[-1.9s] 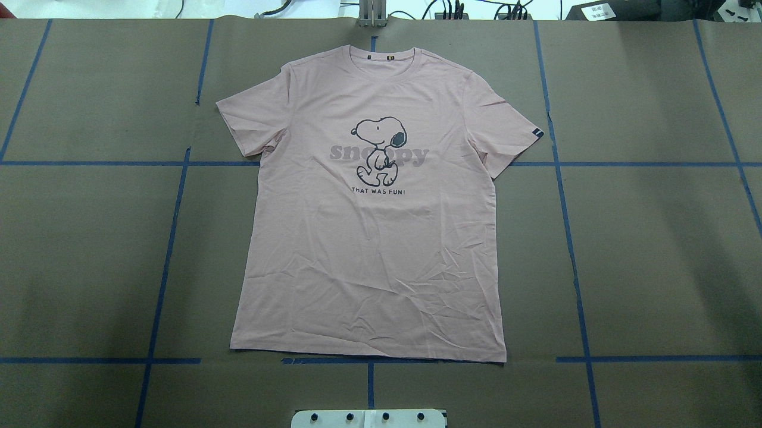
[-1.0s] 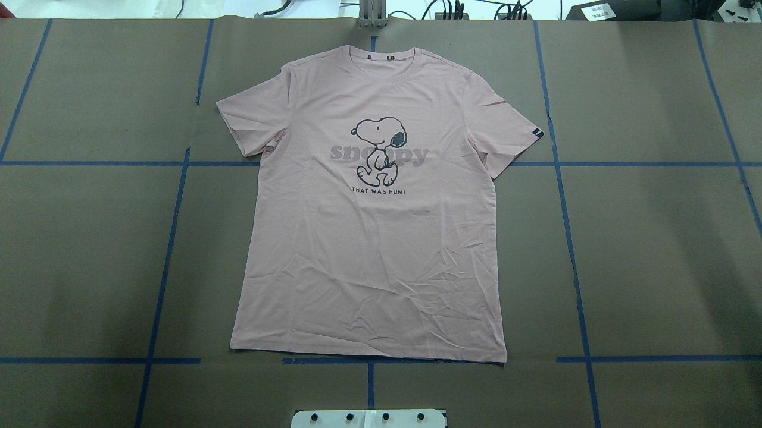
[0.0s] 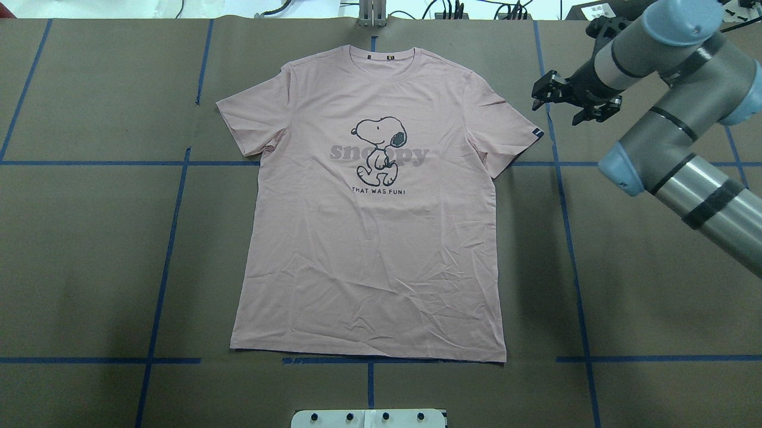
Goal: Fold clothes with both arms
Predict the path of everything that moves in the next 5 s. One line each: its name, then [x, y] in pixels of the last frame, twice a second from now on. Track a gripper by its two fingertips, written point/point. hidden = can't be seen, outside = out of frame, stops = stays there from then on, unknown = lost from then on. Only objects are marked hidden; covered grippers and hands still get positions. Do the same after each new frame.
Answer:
robot's left gripper: outside outside outside outside outside outside outside outside [113, 98]/[154, 95] [193, 97]/[228, 94] [210, 99]/[232, 99]
robot's right gripper: [533, 108]/[571, 121] [517, 113]/[546, 127] [523, 122]/[548, 134] [530, 131]/[534, 133] [517, 124]/[518, 125] [460, 115]/[461, 115] [430, 110]/[438, 114] [425, 106]/[458, 126] [451, 116]/[487, 139] [462, 126]/[498, 149] [462, 128]/[499, 151]

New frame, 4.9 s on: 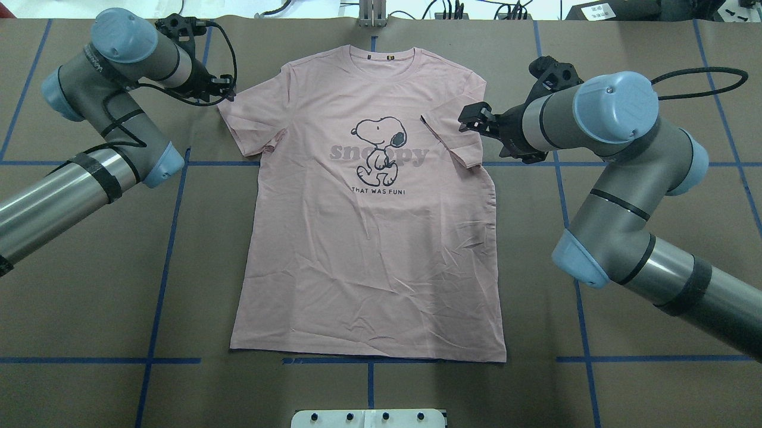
robot's left gripper: [210, 99]/[232, 98] [215, 101]/[230, 101] [237, 92]/[237, 92] [292, 94]/[292, 94] [315, 92]/[316, 91] [320, 117]/[341, 112] [301, 168]/[324, 163] [293, 198]/[318, 191] [294, 199]/[327, 190] stops
robot's right gripper: [462, 128]/[499, 151] [461, 127]/[498, 151] [465, 121]/[501, 145] [469, 118]/[506, 141] [471, 118]/[509, 140] [460, 132]/[498, 155] [452, 233]/[493, 259] [475, 322]/[512, 349] [483, 343]/[516, 367] [488, 348]/[512, 366] [498, 357]/[498, 357]

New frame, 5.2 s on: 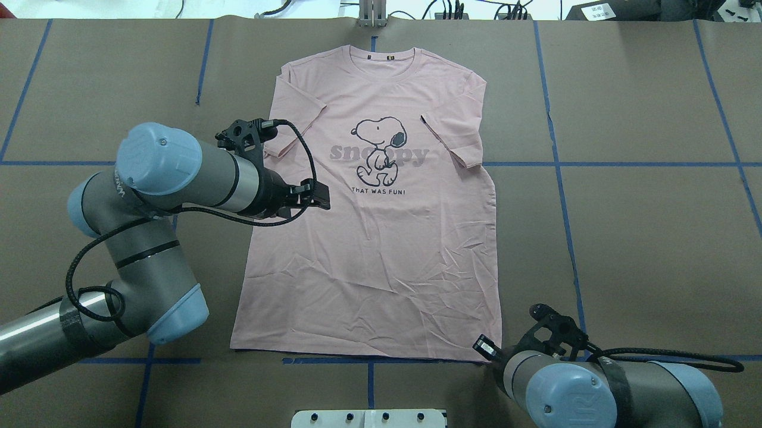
pink Snoopy T-shirt: [374, 208] [374, 208] [374, 208] [374, 208] [374, 208] [374, 208] [374, 208] [374, 208] [374, 216] [374, 229] [372, 213]
robot's left gripper: [292, 214]/[328, 206] [258, 282]/[299, 274] [233, 325]/[272, 313] [222, 337]/[259, 324] [224, 351]/[259, 339] [222, 354]/[256, 342] [226, 354]/[252, 344] [241, 349]/[242, 349] [240, 370]/[241, 370] [239, 397]/[240, 397] [262, 256]/[263, 255]
robot's right gripper: [495, 357]/[496, 357] [494, 356]/[494, 357] [495, 357]/[495, 357] [494, 357]/[495, 358] [494, 357]/[494, 358] [494, 356]/[495, 357] [496, 355]/[496, 355] [497, 354]/[497, 355] [515, 362]/[516, 363] [530, 354]/[530, 355] [489, 238]/[489, 238]

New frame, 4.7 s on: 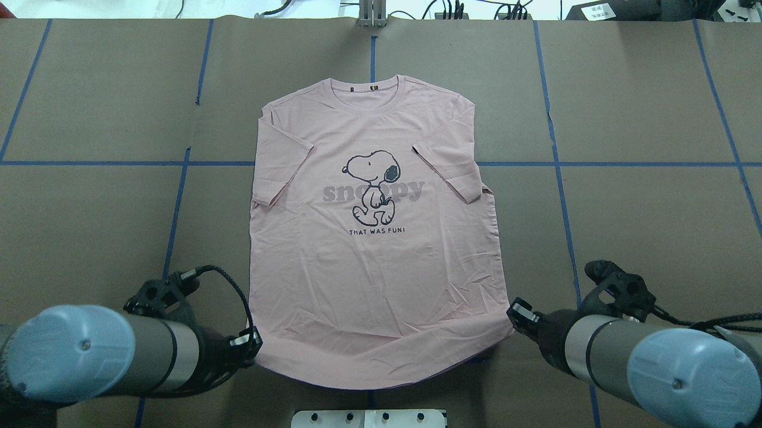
pink Snoopy T-shirt: [374, 233] [371, 203] [367, 174] [367, 165] stops
robot's left gripper: [250, 358]/[251, 357] [259, 211]/[259, 211] [240, 131]/[241, 130] [250, 114]/[250, 114] [254, 109]/[254, 109] [257, 108]/[258, 107] [256, 110]/[266, 106] [262, 116]/[272, 112] stops
robot's right gripper: [517, 320]/[517, 321] [484, 199]/[485, 199] [486, 123]/[487, 123] [471, 99]/[471, 100] [469, 101]/[469, 101] [468, 99]/[470, 99] [454, 87]/[480, 103] [484, 157]/[514, 179] [475, 197]/[501, 221] [477, 207]/[499, 229] [486, 215]/[492, 221]

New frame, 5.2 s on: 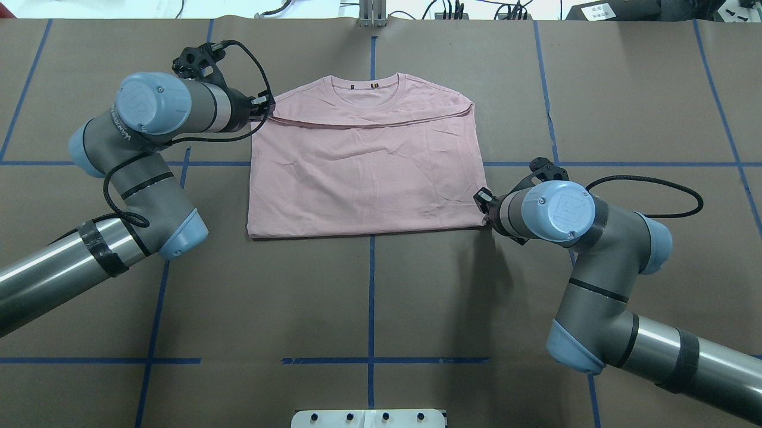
pink Snoopy T-shirt: [368, 162] [388, 190] [430, 270] [434, 284] [437, 296] [437, 296] [437, 296] [437, 296] [437, 296] [433, 293] [408, 275]
robot's left gripper: [260, 116]/[271, 111] [265, 113]/[276, 108] [271, 134]/[285, 125] [278, 170]/[293, 159] [275, 253]/[307, 233] [271, 285]/[297, 271] [277, 293]/[301, 280] [277, 293]/[299, 282] [280, 291]/[296, 283] [288, 279]/[289, 279] [268, 219]/[269, 219]
robot's right gripper: [488, 217]/[489, 218] [500, 268]/[502, 268] [509, 410]/[511, 411] outside [494, 327]/[536, 367] [502, 267]/[539, 309] [493, 260]/[529, 302] stops

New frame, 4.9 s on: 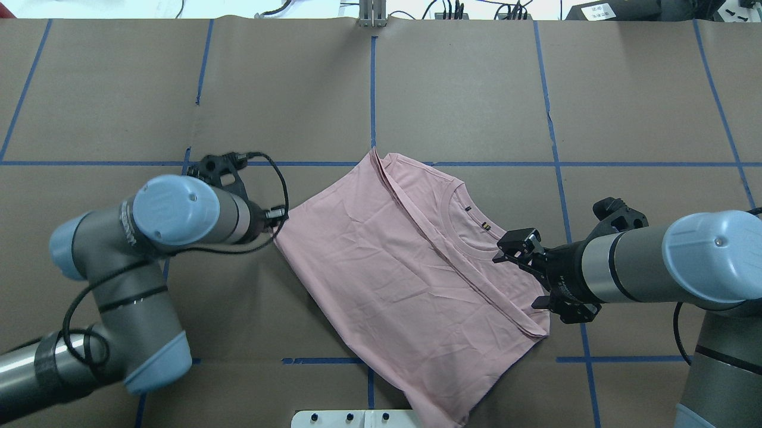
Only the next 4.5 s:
pink Snoopy T-shirt: [413, 279] [369, 238] [341, 200] stops
robot's left gripper: [270, 229]/[271, 229] [270, 121]/[271, 121] [261, 78]/[266, 77] [227, 97]/[256, 88] [215, 112]/[244, 101] [217, 115]/[245, 102] stops
robot's right gripper: [497, 259]/[532, 301] [495, 256]/[530, 297] [490, 244]/[524, 285] [429, 252]/[467, 284] [389, 293]/[437, 303] [377, 303]/[423, 302] [378, 305]/[423, 301] [392, 303]/[436, 298] [449, 304]/[496, 296] [418, 282]/[465, 277]

